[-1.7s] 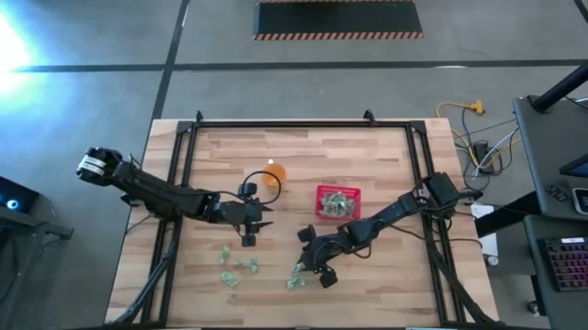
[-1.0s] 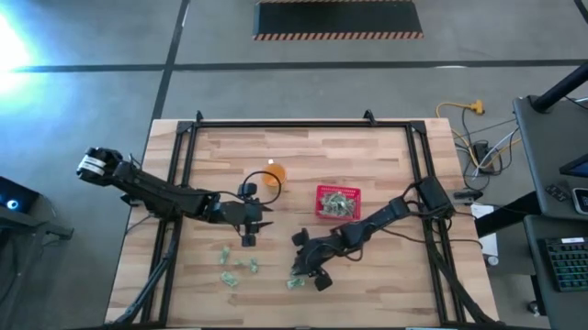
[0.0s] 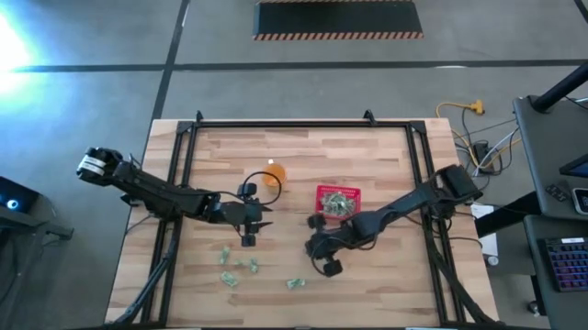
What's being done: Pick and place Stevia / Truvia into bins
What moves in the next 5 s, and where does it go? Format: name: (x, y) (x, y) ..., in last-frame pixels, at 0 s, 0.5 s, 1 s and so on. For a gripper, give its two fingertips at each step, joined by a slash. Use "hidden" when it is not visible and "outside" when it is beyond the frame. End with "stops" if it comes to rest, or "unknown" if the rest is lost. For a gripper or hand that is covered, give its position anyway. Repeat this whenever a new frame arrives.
green sweetener packet: (254, 266) (254, 266) (254, 266) (254, 266) (254, 266) (254, 266) (254, 266) hidden (295, 226) (312, 202) (318, 200)
robot's left gripper: (272, 211)/(272, 221) (271, 211)/(271, 221) (271, 211)/(271, 221) (268, 220)/(267, 230) (257, 247)/(255, 256) (257, 254)/(255, 264) (253, 256)/(252, 263) (264, 256)/(263, 257) (297, 220)/(297, 221) (312, 198)/(312, 200) (327, 187)/(327, 189)
robot's right gripper: (309, 252)/(309, 250) (332, 214)/(332, 212) (343, 201)/(343, 199) (339, 206)/(341, 198) (339, 220)/(340, 213) (338, 220)/(339, 213) (338, 220)/(339, 213) (338, 220)/(339, 213) (338, 232)/(338, 226) (340, 242)/(339, 237) (340, 244)/(340, 239)

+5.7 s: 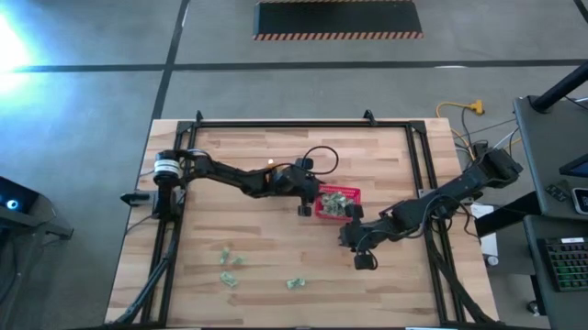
green sweetener packet: (296, 283) (296, 283) (296, 283) (296, 283) (296, 283) (295, 283) (296, 283) (297, 266) (316, 228) (342, 197) (345, 192)
robot's left gripper: (325, 184)/(325, 191) (304, 196)/(303, 205) (271, 216)/(271, 225) (263, 217)/(263, 226) stops
robot's right gripper: (340, 244)/(339, 240) (329, 249)/(328, 244) (312, 266)/(310, 258) (302, 286)/(297, 275) (301, 288)/(296, 277) (301, 284)/(297, 274) (300, 280)/(298, 276) (300, 274)/(300, 274) (321, 218)/(321, 218) (350, 196)/(350, 196) (352, 190)/(352, 190)

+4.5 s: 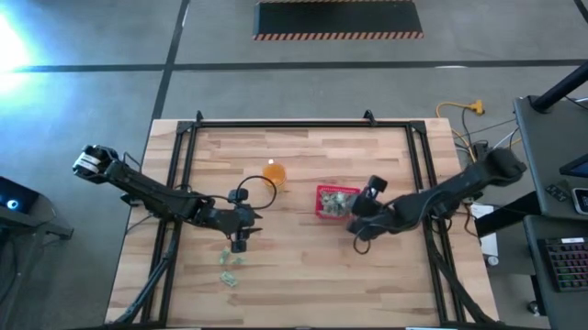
green sweetener packet: (237, 261) (237, 261) (237, 261) (237, 261) (237, 261) (237, 261) (238, 260) hidden (299, 223) (323, 205) (332, 195)
robot's left gripper: (262, 218)/(262, 227) (262, 218)/(262, 227) (262, 218)/(262, 227) (259, 222)/(259, 231) (242, 242)/(242, 251) (240, 252)/(240, 261) (240, 259)/(240, 262) (259, 246)/(259, 246) (299, 223)/(299, 223) (323, 203)/(323, 203) (330, 189)/(330, 189)
robot's right gripper: (350, 196)/(350, 196) (352, 190)/(352, 190) (351, 190)/(352, 189) (349, 194)/(352, 187) (347, 214)/(349, 207) stops

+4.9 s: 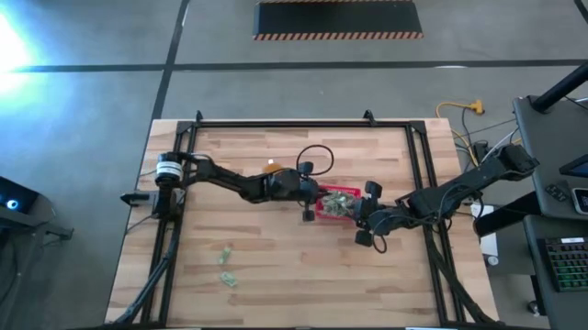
green sweetener packet: (224, 256) (224, 256) (224, 256) hidden hidden hidden hidden hidden (290, 228) (321, 211) (327, 207)
robot's left gripper: (331, 192)/(331, 192) (329, 186)/(330, 192) (312, 201)/(311, 211) (265, 231)/(264, 240) (235, 248)/(237, 257) (225, 251)/(227, 259) (223, 253)/(225, 258) (247, 248)/(247, 248) (292, 232)/(292, 232) (321, 211)/(321, 211) (327, 202)/(327, 203)

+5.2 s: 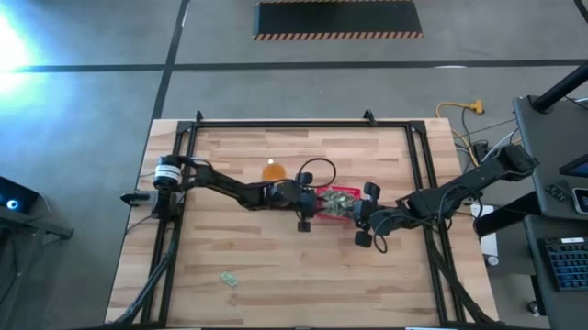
green sweetener packet: (229, 279) (229, 279) (229, 279) hidden hidden hidden hidden (305, 211) (320, 192) (341, 196) (341, 200)
robot's left gripper: (327, 201)/(327, 206) (306, 211)/(304, 221) (267, 242)/(265, 253) (242, 266)/(241, 277) (233, 273)/(233, 284) (232, 275)/(232, 281) (240, 263)/(240, 263) (287, 226)/(287, 226) (317, 192)/(317, 192) (338, 194)/(338, 194) (338, 190)/(339, 196)

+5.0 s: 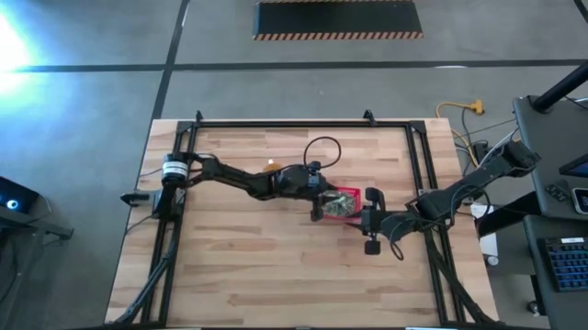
robot's left gripper: (338, 190)/(339, 196) (327, 187)/(327, 199) (289, 179)/(290, 191) (269, 181)/(269, 193) (249, 179)/(250, 191) (246, 184)/(246, 196) (242, 189)/(241, 201) (237, 190)/(236, 202) stops
robot's right gripper: (347, 223)/(347, 219) (351, 215)/(351, 211) (364, 196)/(364, 192) (366, 190)/(365, 187) (365, 191)/(365, 188) (367, 190)/(367, 187) (373, 191)/(373, 188) (372, 193)/(372, 189) stops

